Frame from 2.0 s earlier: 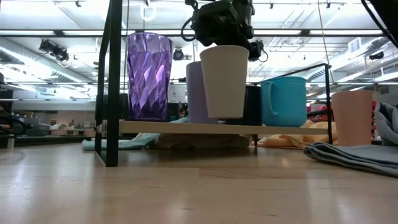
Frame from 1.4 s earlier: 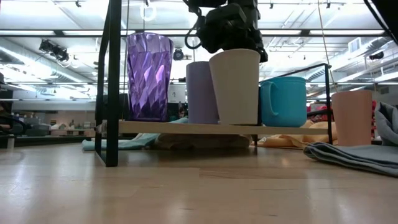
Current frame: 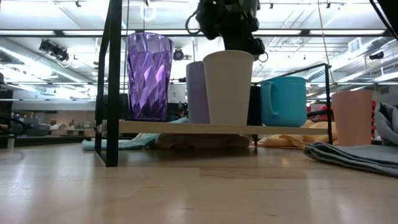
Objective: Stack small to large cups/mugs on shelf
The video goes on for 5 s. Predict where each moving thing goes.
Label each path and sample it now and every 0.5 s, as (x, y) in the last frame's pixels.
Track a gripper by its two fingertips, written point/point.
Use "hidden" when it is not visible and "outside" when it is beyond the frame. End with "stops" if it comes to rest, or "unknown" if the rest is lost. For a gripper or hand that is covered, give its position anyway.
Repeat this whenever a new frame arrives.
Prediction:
tall pink cup: (353, 119) (353, 119) (353, 119) (353, 119) (353, 119) (353, 119) (353, 119) (353, 119) (353, 119) (353, 119) (341, 97)
robot's right gripper: (231, 68)/(235, 72) (249, 26)/(252, 32) (321, 44)/(325, 47) (341, 67)/(346, 67) (343, 74)/(348, 75) (349, 83)/(354, 84) (359, 91)/(364, 91) (354, 100)/(359, 100) (338, 91)/(343, 93) (345, 95)/(351, 96) (349, 108)/(353, 109)

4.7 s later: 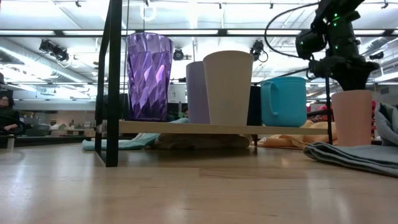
tall pink cup: (353, 119) (333, 81) (314, 43) (302, 21) hidden hidden (180, 10) (182, 10) (199, 20) (196, 23) (189, 23)
robot's right gripper: (351, 100)/(357, 100) (346, 109)/(346, 109) (338, 72)/(338, 72) outside outside outside outside outside (210, 6)/(210, 6) (199, 6)/(199, 6) (197, 10)/(197, 10)

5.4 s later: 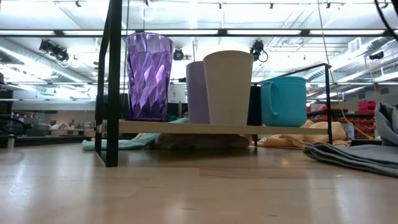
tall pink cup: hidden (226, 7) (229, 25) (232, 43) (233, 53) (230, 51) (229, 51) (228, 51) (228, 52) (225, 53) (223, 55)
robot's left gripper: outside outside outside (199, 2)/outside (219, 16)/(224, 8) (218, 19)/(225, 6) (219, 26)/(227, 14) (221, 25)/(228, 15) (222, 24)/(228, 16) (221, 25)/(226, 18) (216, 35)/(220, 29)
robot's right gripper: outside (246, 3)/(246, 3) (239, 46)/(239, 46) (246, 45)/(246, 45) (246, 45)/(246, 45) (244, 43)/(244, 43) (241, 41)/(241, 41) (242, 41)/(242, 41) (242, 42)/(242, 42) (238, 40)/(238, 40) (232, 45)/(232, 45)

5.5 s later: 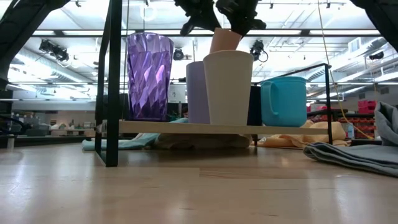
tall pink cup: (221, 56) (220, 55) (219, 46) (223, 17) hidden hidden hidden hidden (172, 32) (171, 43) (172, 47)
robot's left gripper: (219, 32)/(220, 30) (220, 29)/(220, 28) (213, 12)/(215, 7) outside outside outside outside outside stops
robot's right gripper: (232, 45)/(232, 45) (231, 45)/(231, 45) (230, 44)/(230, 44) outside outside outside outside (208, 26)/(208, 26) (202, 20)/(202, 20) (199, 37)/(199, 37) (199, 40)/(199, 40)

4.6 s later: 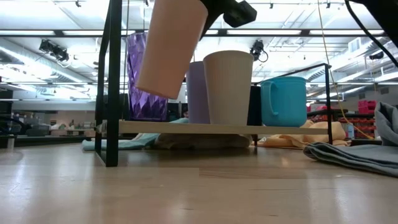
tall pink cup: (171, 45) (172, 47) (164, 47) (165, 61) (167, 49) (169, 40) (174, 48) (168, 54) (165, 56) (163, 58) (164, 65)
robot's right gripper: (199, 38)/(199, 38) (199, 40)/(199, 40) (193, 39)/(193, 39) (194, 52)/(194, 52) (195, 45)/(195, 45) (203, 32)/(203, 32) (200, 39)/(200, 39) (198, 51)/(198, 51) (197, 54)/(197, 54) (192, 51)/(195, 53) (185, 47)/(190, 50)

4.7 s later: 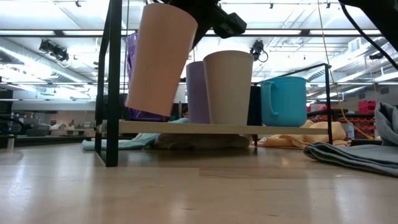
tall pink cup: (162, 58) (165, 67) (163, 70) (162, 70) (159, 69) stops
robot's right gripper: (187, 48)/(190, 50) (184, 46)/(191, 51) (183, 48)/(190, 53) (183, 46)/(190, 51) (178, 45)/(186, 51) (170, 40)/(183, 51) (175, 27)/(189, 39) outside outside outside outside

